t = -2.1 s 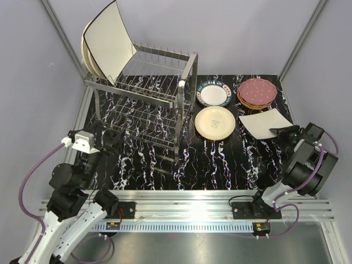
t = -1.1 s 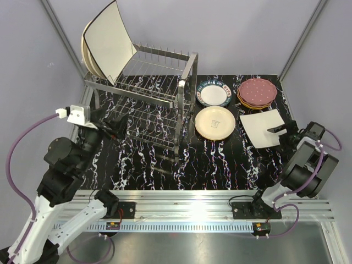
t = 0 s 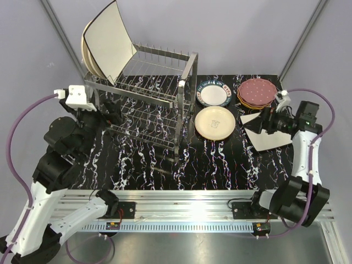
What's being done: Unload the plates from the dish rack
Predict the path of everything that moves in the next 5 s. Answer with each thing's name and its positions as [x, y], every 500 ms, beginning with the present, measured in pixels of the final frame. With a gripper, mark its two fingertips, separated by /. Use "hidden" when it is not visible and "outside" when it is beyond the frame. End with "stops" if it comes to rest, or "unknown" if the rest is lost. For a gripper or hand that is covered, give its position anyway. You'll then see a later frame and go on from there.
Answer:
black-rimmed square plate: [109, 43] [109, 43] [109, 43] [109, 43] [109, 43] [110, 42] [112, 41] [113, 40] [113, 38] [112, 37] [111, 35]
robot's left gripper: [95, 99]/[120, 100] [93, 81]/[118, 79] [88, 66]/[108, 58] [93, 62]/[109, 55] [95, 63]/[110, 59] [100, 60]/[111, 59] [102, 58]/[103, 58] [102, 55]/[102, 55] [101, 50]/[101, 50] [98, 45]/[98, 45] [94, 37]/[94, 37]
robot's right gripper: [245, 125]/[255, 124] [238, 127]/[250, 124] [240, 128]/[253, 122] stops

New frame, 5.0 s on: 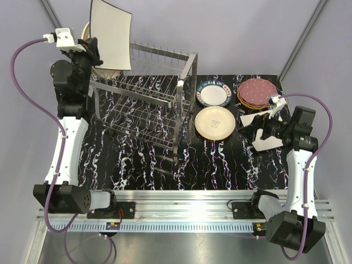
black-rimmed square plate: [111, 35] [108, 31] [109, 23] [137, 36] [172, 55] [204, 72] [210, 77] [216, 80] [250, 78] [261, 94] [267, 104]
robot's left gripper: [94, 36]/[94, 36] [91, 33]/[91, 33] [83, 18]/[83, 18] [102, 27]/[102, 27] [146, 50]/[146, 50] [177, 65]/[177, 65] [183, 70]/[183, 70] [183, 71]/[185, 67] [136, 62]/[145, 63] [101, 104]/[123, 110] [99, 123]/[121, 126]
robot's right gripper: [239, 130]/[252, 123] [239, 130]/[252, 123] [239, 130]/[252, 123] [240, 128]/[254, 121] [237, 106]/[242, 101] [230, 95]/[231, 92] [221, 91]/[222, 92] [223, 95]/[223, 95] [257, 93]/[257, 94] [266, 108]/[267, 109] [270, 117]/[271, 118]

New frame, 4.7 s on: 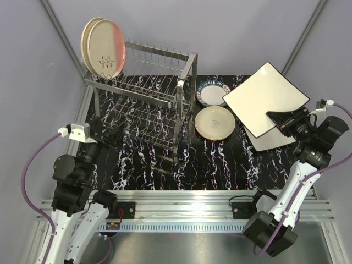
black-rimmed square plate: [266, 99] [268, 109] [271, 116] [271, 120] [270, 122] [270, 123] [271, 122] stops
robot's left gripper: [102, 117]/[124, 121] [99, 125]/[121, 128] stops
robot's right gripper: [269, 113]/[269, 114] [271, 121]/[271, 122] [274, 126]/[274, 128] [274, 129]/[274, 130] stops

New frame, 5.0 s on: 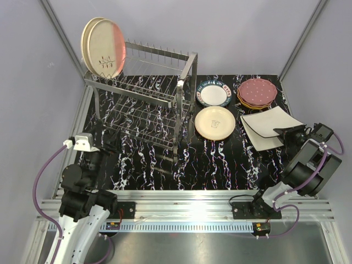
black-rimmed square plate: [273, 122] [271, 124] [268, 127] [268, 129] stops
robot's right gripper: [275, 130]/[275, 132] [275, 130]/[275, 134] [273, 127]/[276, 140] [270, 131]/[274, 145] [270, 135]/[276, 150] [270, 137]/[278, 152] [271, 137]/[279, 151] [270, 137]/[279, 151] [271, 137]/[280, 151] [271, 137]/[280, 151] [278, 137]/[290, 152]

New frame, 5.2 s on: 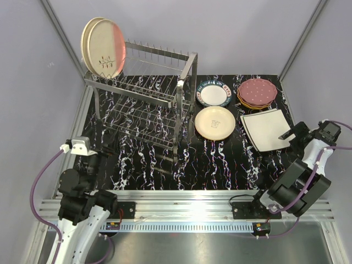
robot's left gripper: [95, 128]/[117, 130] [96, 127]/[119, 129] [96, 127]/[118, 129] [96, 127]/[119, 129] [97, 123]/[120, 124] [91, 96]/[114, 93] [89, 63]/[108, 51] [86, 64]/[103, 53] [87, 62]/[103, 53] [94, 64]/[109, 58] [95, 58]/[106, 56]
robot's right gripper: [280, 138]/[292, 153] [275, 138]/[286, 152] [273, 133]/[283, 148] [274, 132]/[285, 146] [257, 126]/[271, 129] [237, 129]/[248, 124] [236, 132]/[249, 125] stops

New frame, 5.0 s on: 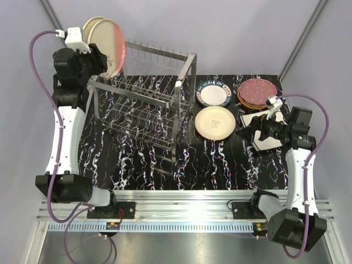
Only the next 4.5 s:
cream and pink round plate: [106, 49] [107, 48] [107, 45] [104, 39] [100, 29] [112, 25] [173, 54] [204, 88] [218, 105] [220, 109]
robot's left gripper: [95, 57]/[105, 56] [99, 52]/[102, 52] [98, 48]/[101, 49] [95, 40]/[97, 41] [88, 25]/[90, 25] [94, 19]/[95, 18] [161, 47]/[161, 47] [194, 79]/[195, 79] [207, 92]/[207, 92] [210, 95]/[211, 95]
robot's right gripper: [237, 132]/[249, 125] [237, 132]/[250, 125] [237, 132]/[250, 125] [237, 132]/[250, 125] [237, 132]/[250, 125] [237, 132]/[250, 125] [238, 127]/[248, 116] [239, 124]/[243, 111] [234, 116]/[236, 112] [233, 117]/[233, 116]

